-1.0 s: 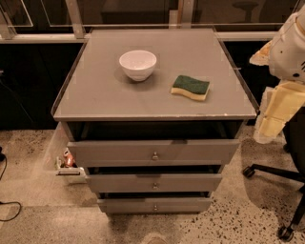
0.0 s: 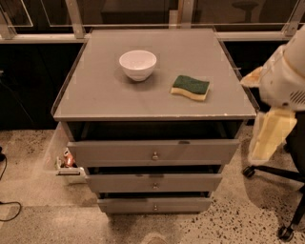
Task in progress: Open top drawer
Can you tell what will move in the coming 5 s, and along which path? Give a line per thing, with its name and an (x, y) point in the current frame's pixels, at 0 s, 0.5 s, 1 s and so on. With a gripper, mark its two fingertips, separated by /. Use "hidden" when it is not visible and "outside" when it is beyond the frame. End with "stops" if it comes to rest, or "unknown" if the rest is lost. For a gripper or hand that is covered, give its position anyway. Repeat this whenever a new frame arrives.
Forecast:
robot gripper with yellow fingers: (241, 82)/(255, 163) (226, 106)/(244, 180) (212, 130)/(232, 198) (206, 130)/(222, 195) (201, 130)/(212, 192) (195, 130)/(203, 188) (189, 128)/(196, 183) (189, 129)/(196, 181) (187, 135)/(192, 174) (187, 138)/(189, 163) (187, 144)/(189, 161)

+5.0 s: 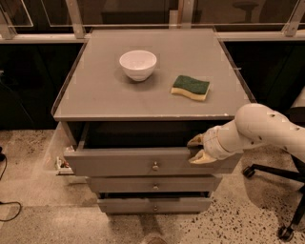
grey top drawer: (154, 145) (154, 145) (154, 146) (154, 147) (154, 148) (154, 153) (154, 157) (154, 159) (154, 160) (154, 161) (154, 168)
robot gripper with yellow fingers: (187, 144)/(189, 161) (188, 145)/(190, 161) (189, 146)/(191, 161) (192, 148)/(196, 175) (195, 149)/(197, 178) (198, 156)/(199, 175) (198, 163)/(201, 181) (199, 166)/(202, 185) (199, 168)/(202, 189) (208, 171)/(212, 208) (213, 183)/(217, 204)

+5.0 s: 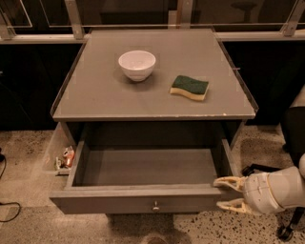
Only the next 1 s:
robot gripper with yellow fingers: (213, 183)/(217, 204) (215, 188)/(218, 202) (215, 190)/(218, 203)

